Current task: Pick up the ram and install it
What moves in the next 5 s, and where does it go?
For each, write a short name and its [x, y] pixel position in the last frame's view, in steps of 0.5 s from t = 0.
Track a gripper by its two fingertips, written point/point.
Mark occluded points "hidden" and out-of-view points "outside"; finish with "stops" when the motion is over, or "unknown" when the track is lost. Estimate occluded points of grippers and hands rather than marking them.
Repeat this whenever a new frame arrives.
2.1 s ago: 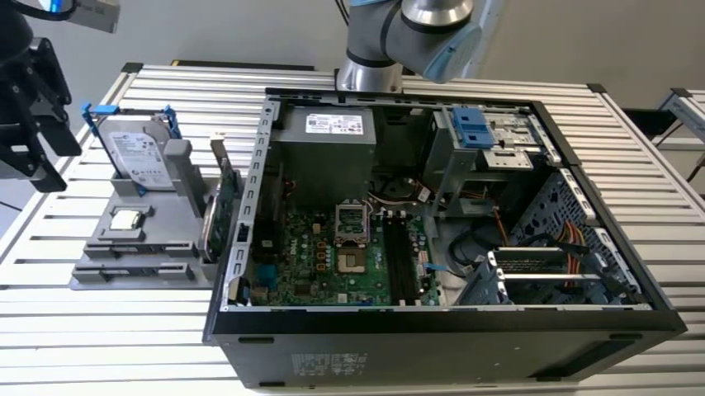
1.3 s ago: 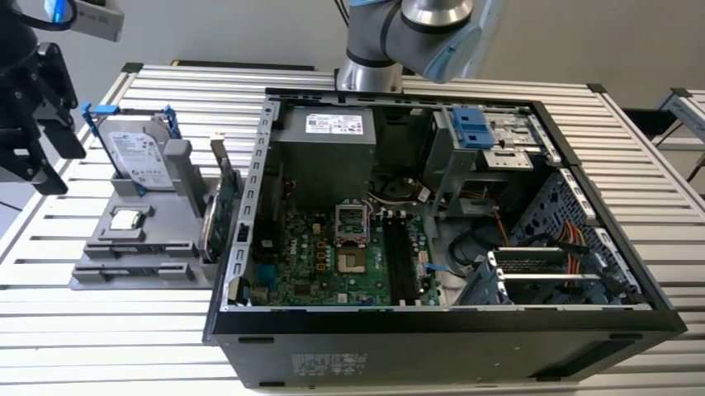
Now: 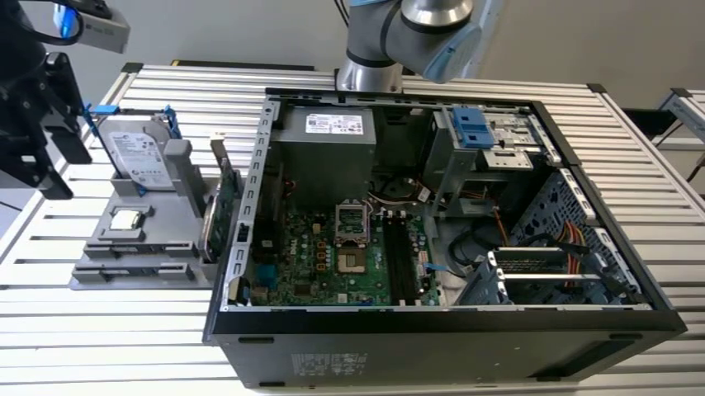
gripper: [83, 142]/[46, 206] [85, 144]/[49, 208] [88, 146]/[52, 210] [91, 149]/[55, 212] [93, 151]/[58, 214] [94, 154]/[60, 216] [96, 156]/[62, 218] [97, 158]/[64, 220] [99, 160]/[66, 222] [101, 162]/[68, 223] [104, 164]/[71, 225]

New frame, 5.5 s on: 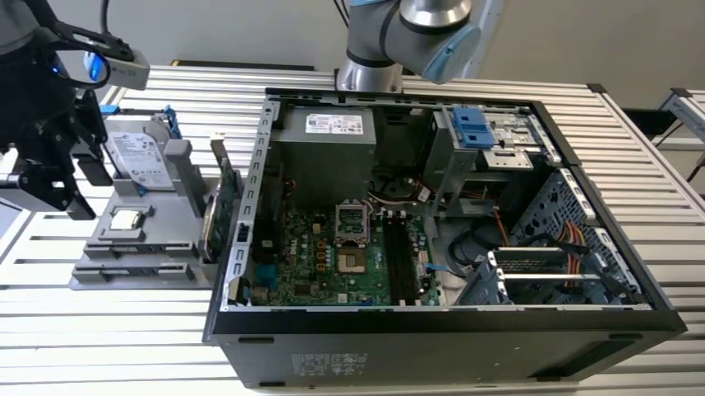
gripper: [106, 166]/[73, 227] [107, 168]/[74, 228] [108, 170]/[75, 230] [109, 171]/[76, 231] [110, 173]/[77, 233] [112, 176]/[79, 235] [113, 179]/[80, 238] [114, 182]/[81, 241] [115, 184]/[83, 243] [117, 187]/[84, 246] [118, 190]/[85, 248]

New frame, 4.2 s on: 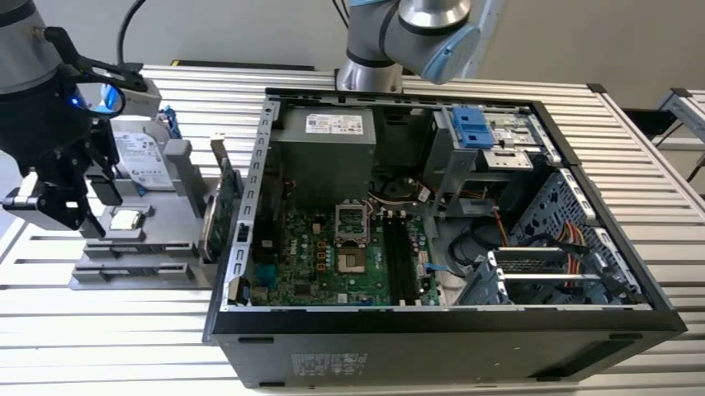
gripper: [116, 186]/[83, 244] [117, 188]/[85, 247] [118, 191]/[86, 249] [119, 193]/[87, 251] [120, 196]/[88, 254] [121, 198]/[90, 256] [122, 201]/[91, 258] [124, 203]/[93, 260] [125, 206]/[94, 262] stops

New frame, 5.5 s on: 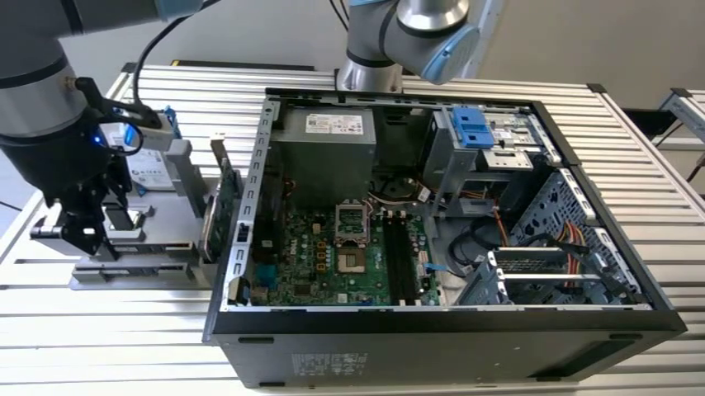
gripper: [128, 212]/[99, 268] [130, 214]/[100, 270] [131, 217]/[102, 273] [132, 220]/[103, 276] [133, 222]/[105, 278] [134, 225]/[107, 280] [135, 227]/[108, 282] [136, 229]/[109, 283] stops

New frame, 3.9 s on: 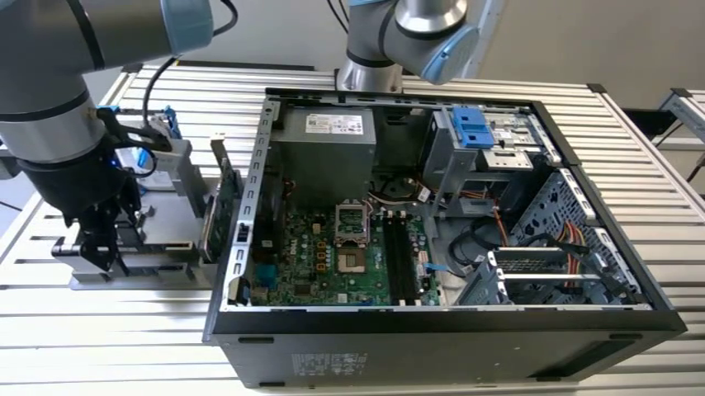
gripper: [137, 230]/[111, 284] [138, 230]/[112, 285] [138, 230]/[113, 285] [140, 229]/[116, 283] [142, 227]/[119, 282] [142, 229]/[119, 283] [142, 231]/[119, 287] [143, 235]/[120, 290] [144, 238]/[122, 293] stops

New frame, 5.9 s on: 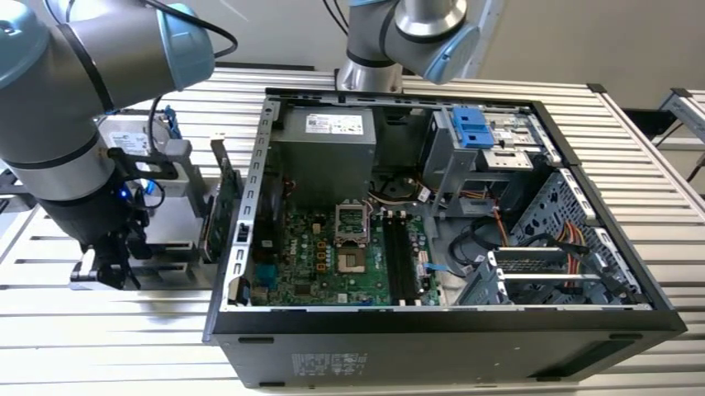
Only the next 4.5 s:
gripper: [146, 243]/[125, 298] [146, 243]/[125, 298] [140, 274]/[140, 274] [140, 274]/[140, 274] [140, 274]/[140, 274] [140, 274]/[140, 274] [139, 273]/[139, 273] [138, 272]/[138, 272] stops

